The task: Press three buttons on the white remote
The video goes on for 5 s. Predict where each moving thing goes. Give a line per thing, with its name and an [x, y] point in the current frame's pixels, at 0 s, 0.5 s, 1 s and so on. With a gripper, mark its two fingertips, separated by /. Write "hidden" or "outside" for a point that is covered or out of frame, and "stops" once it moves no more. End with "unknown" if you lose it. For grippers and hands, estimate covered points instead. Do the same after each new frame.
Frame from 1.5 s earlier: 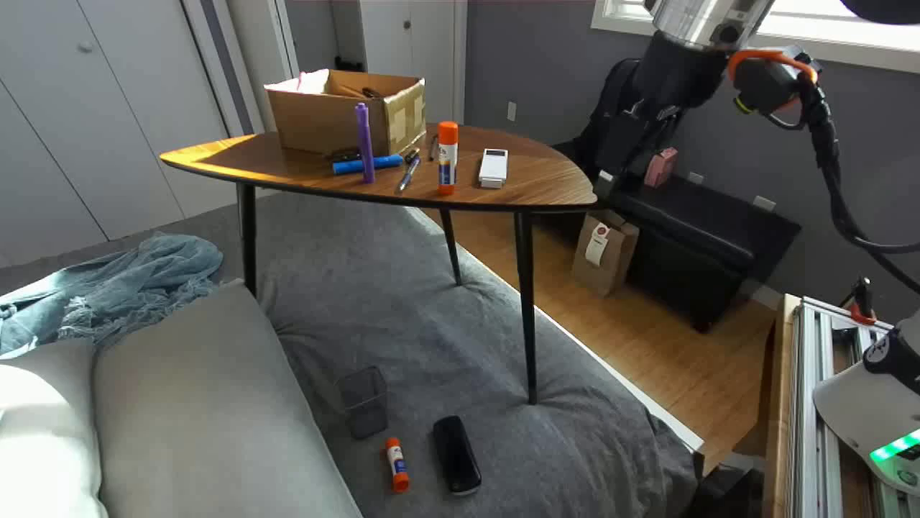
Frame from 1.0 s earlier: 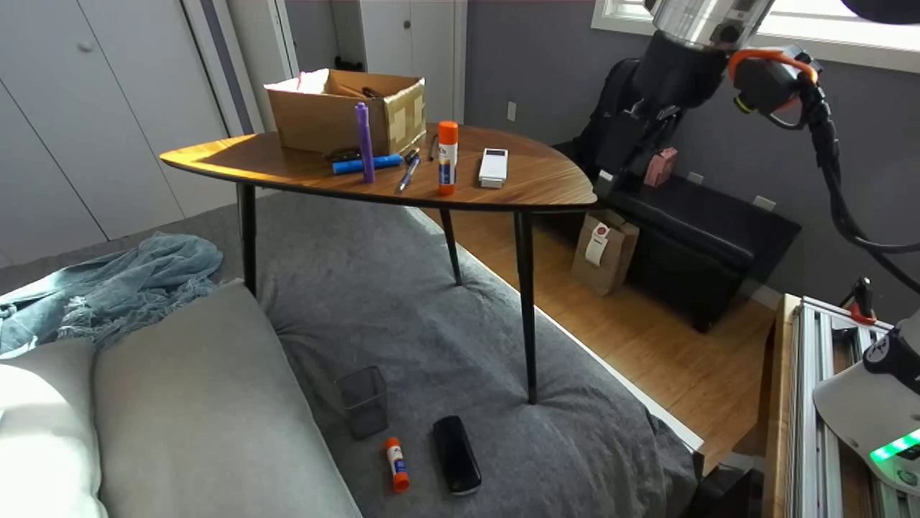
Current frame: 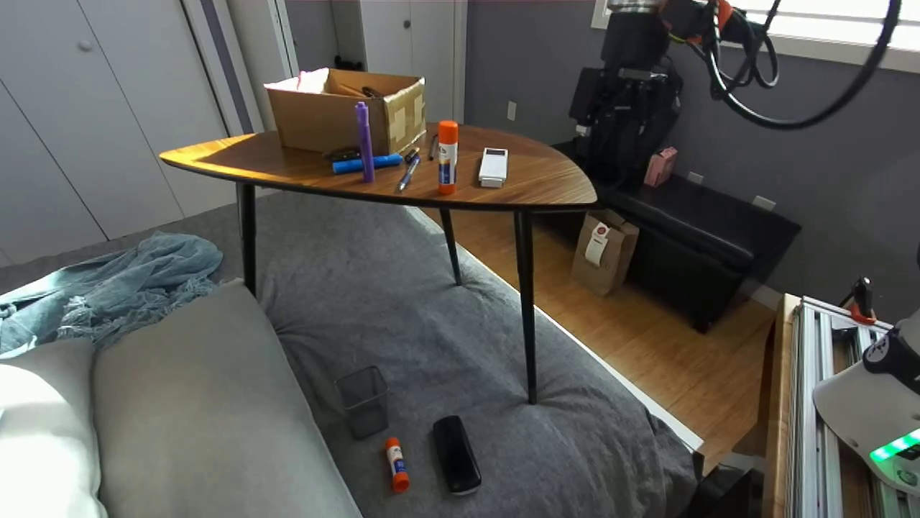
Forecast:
gripper: [624, 152]/[584, 155] [599, 126]/[552, 118] [583, 126]/[534, 118] [572, 133]/[527, 128] [534, 148]/[516, 147] [505, 153]/[505, 153] [496, 158]/[495, 158] [492, 158]/[492, 157] [491, 159]/[490, 159] [488, 166]/[488, 166] [487, 167]/[487, 167]

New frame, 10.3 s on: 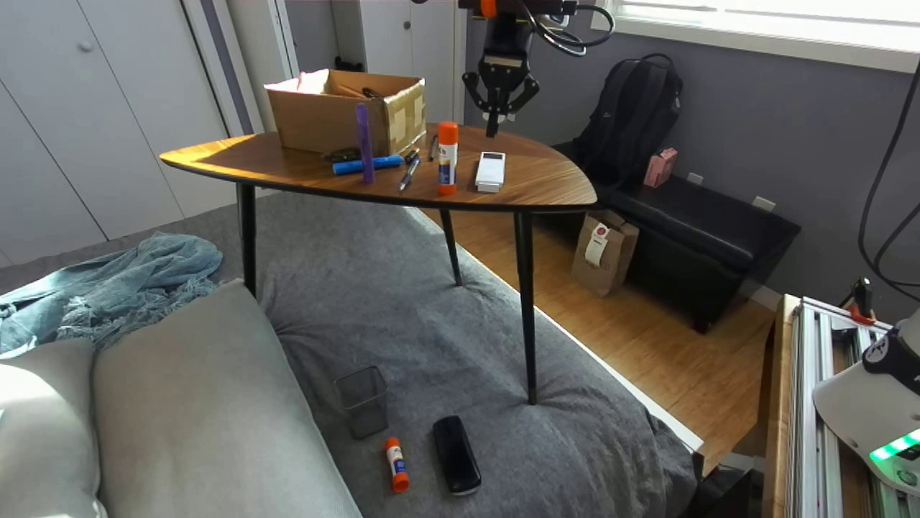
gripper: [492, 138]/[491, 138] [491, 141]/[490, 141] [489, 151]/[488, 151] [488, 155]/[487, 155] [487, 157]/[486, 156] [487, 161]/[486, 161] [487, 161]/[487, 161] [488, 163]/[487, 163] [488, 153]/[488, 153] [489, 123]/[489, 123] [505, 101]/[486, 99]

